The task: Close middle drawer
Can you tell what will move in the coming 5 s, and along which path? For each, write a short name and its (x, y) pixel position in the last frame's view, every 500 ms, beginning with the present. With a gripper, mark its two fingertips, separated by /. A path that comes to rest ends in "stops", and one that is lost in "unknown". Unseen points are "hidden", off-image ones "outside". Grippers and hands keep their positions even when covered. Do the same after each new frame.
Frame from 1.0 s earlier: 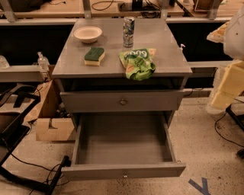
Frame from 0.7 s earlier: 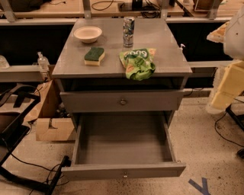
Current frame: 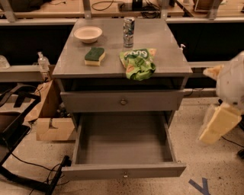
gray drawer with metal knob: (124, 147) (124, 147) (124, 147) (124, 147) (124, 147) (124, 147) (124, 147) (124, 147) (124, 147) (124, 145) (123, 140)
robot gripper: (204, 72)/(201, 142) (192, 114)/(182, 178) (184, 134)/(169, 191) (166, 155)/(159, 181) (164, 164)/(160, 175) (161, 173)/(160, 177) (157, 184)/(156, 189) (153, 185)/(152, 188) (150, 180)/(149, 183) (146, 174)/(146, 177) (141, 166)/(141, 169)

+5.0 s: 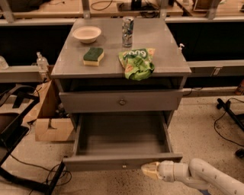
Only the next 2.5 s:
gray drawer with metal knob: (123, 140) (123, 136) (123, 132) (123, 128) (122, 125) (123, 121)
robot gripper: (141, 166)/(141, 169) (139, 164)/(139, 167) (137, 161)/(137, 164) (135, 156)/(135, 159) (133, 149)/(133, 151) (134, 141)/(134, 144)

